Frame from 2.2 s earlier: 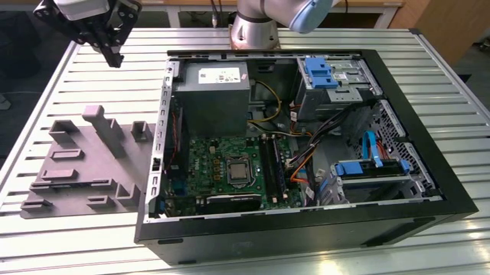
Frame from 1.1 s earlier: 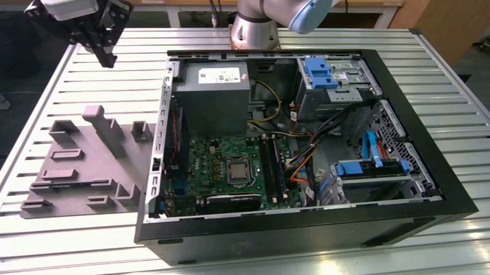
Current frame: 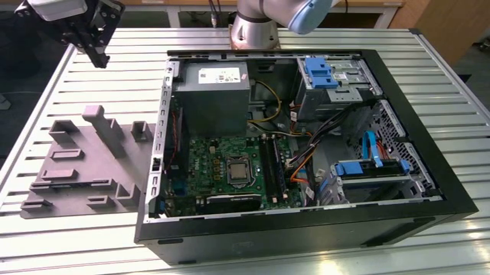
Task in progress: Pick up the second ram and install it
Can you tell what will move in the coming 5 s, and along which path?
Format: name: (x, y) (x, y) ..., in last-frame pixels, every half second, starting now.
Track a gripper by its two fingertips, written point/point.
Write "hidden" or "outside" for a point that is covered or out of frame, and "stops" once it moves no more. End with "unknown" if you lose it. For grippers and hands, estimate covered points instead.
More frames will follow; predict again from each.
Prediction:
gripper: (104, 65)/(103, 65) (101, 65)/(100, 65) (98, 66)/(97, 66) (95, 67)/(95, 67) (93, 67)/(93, 67) (90, 68)/(90, 68) (88, 68)/(88, 68) (85, 69)/(85, 69) (83, 69)/(82, 69) (80, 71)/(80, 71) (77, 73)/(76, 73)

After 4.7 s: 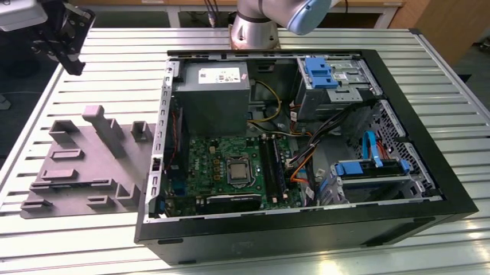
gripper: (79, 71)/(78, 71) (76, 74)/(75, 74) (73, 75)/(73, 75) (71, 76)/(70, 76) (67, 77)/(67, 77) (64, 78)/(63, 78) (61, 80)/(60, 80) (57, 81)/(57, 81) (54, 83)/(54, 83) (52, 84)/(51, 84) (50, 85)/(50, 85)

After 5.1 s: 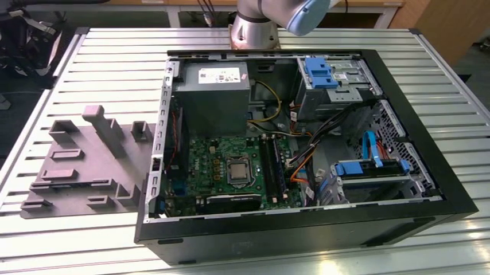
gripper: (50, 85)/(49, 85) (47, 87)/(46, 87) (44, 88)/(44, 88) (41, 89)/(41, 89) (38, 90)/(38, 90) (36, 91)/(35, 91) (33, 91)/(33, 91) (30, 92)/(30, 92) (27, 93)/(27, 93) (25, 94)/(25, 94) (23, 94)/(22, 94)

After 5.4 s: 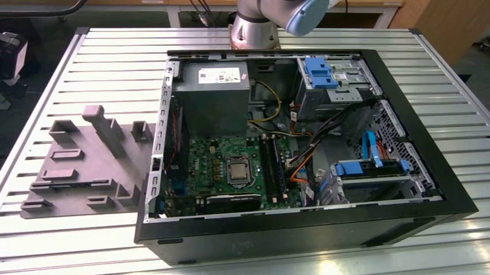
gripper: (21, 95)/(21, 95) (19, 96)/(18, 96) (16, 96)/(16, 96) (14, 97)/(13, 97) (12, 99)/(12, 99) (12, 102)/(12, 102) (12, 105)/(12, 105) (13, 108)/(13, 108) (14, 111)/(13, 111) (14, 114)/(14, 114) (15, 117)/(15, 117)

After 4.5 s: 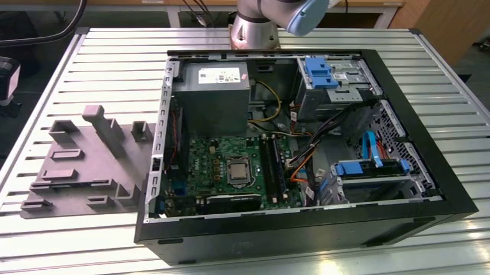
gripper: (14, 114)/(14, 114) (15, 117)/(15, 117) (16, 119)/(15, 119) (16, 122)/(16, 122) (17, 124)/(16, 124) (17, 127)/(17, 127) (17, 130)/(16, 130) (17, 133)/(16, 133) (17, 135)/(17, 135) (18, 137)/(17, 137) (19, 138)/(19, 138)

